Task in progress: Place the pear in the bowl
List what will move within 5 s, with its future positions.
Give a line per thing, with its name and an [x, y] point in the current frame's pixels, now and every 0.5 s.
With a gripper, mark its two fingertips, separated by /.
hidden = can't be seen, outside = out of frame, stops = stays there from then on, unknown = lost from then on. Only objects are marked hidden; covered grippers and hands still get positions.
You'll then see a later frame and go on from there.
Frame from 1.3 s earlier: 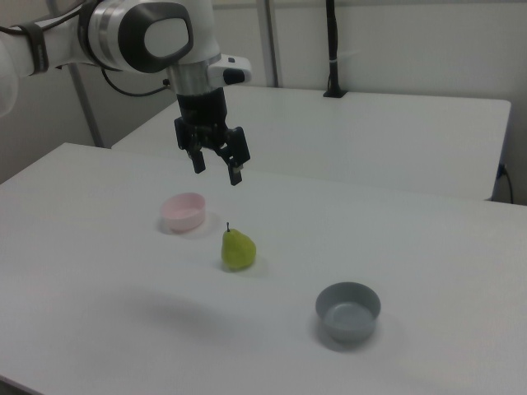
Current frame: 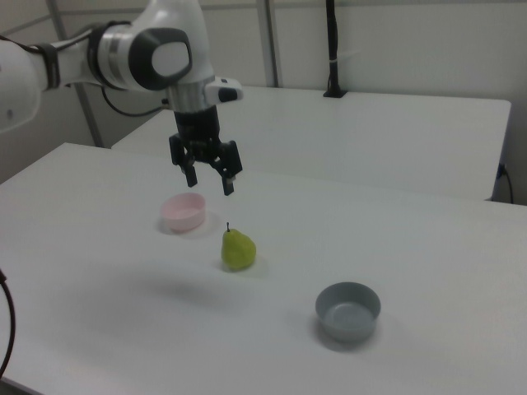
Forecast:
green pear: [238, 249] [238, 249] [238, 250] [234, 238] [226, 215] [215, 192] [191, 178] [184, 185] [182, 194] [183, 205] [184, 205]
gripper: [228, 193]/[195, 185] [238, 216]/[204, 212] [249, 241]/[216, 240] [252, 251]/[224, 251] [251, 239]/[223, 239] [232, 195]/[203, 193] [204, 180]/[179, 176] [186, 180]/[165, 175] [193, 203]/[173, 198] [192, 207]/[167, 201] [190, 184]/[165, 178]

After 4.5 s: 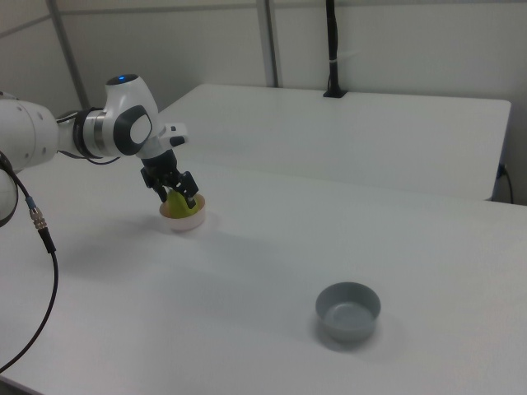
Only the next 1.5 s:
gripper: [192, 207]/[167, 201] [190, 185]/[165, 178] [188, 156]/[160, 148] [221, 166]/[185, 156]

